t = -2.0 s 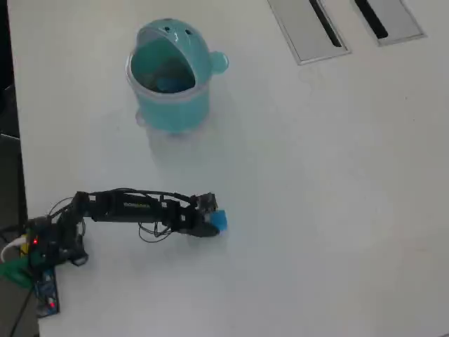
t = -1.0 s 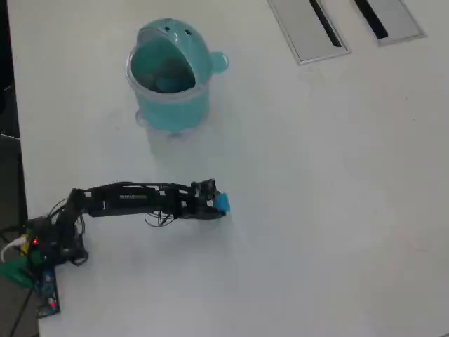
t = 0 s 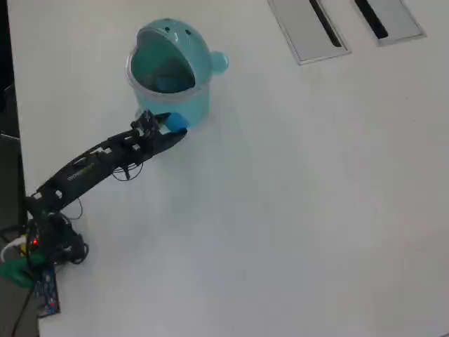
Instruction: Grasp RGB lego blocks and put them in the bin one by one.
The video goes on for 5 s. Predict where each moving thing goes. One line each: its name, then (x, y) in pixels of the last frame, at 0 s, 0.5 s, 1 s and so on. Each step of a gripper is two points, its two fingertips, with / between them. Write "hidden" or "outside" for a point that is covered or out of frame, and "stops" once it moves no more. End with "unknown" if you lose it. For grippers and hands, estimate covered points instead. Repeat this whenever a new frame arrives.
gripper: (176, 113)/(184, 122) (139, 67)/(149, 73) (149, 60)/(159, 64) (142, 58)/(158, 64) (140, 56)/(157, 64) (143, 66)/(160, 78) (140, 81)/(155, 95) (128, 95)/(144, 111) (125, 110)/(140, 127) (140, 124)/(152, 143) (153, 145)/(162, 164)

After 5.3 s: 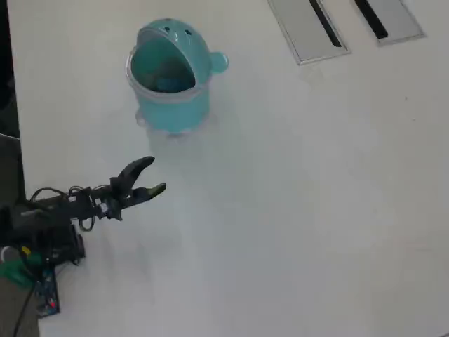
gripper: (158, 158)/(165, 177) (157, 170)/(163, 188) (153, 185)/(158, 201) (149, 196)/(152, 210) (148, 199)/(151, 210) (153, 212)/(149, 221) (151, 221)/(143, 230) (149, 224)/(139, 232) stops

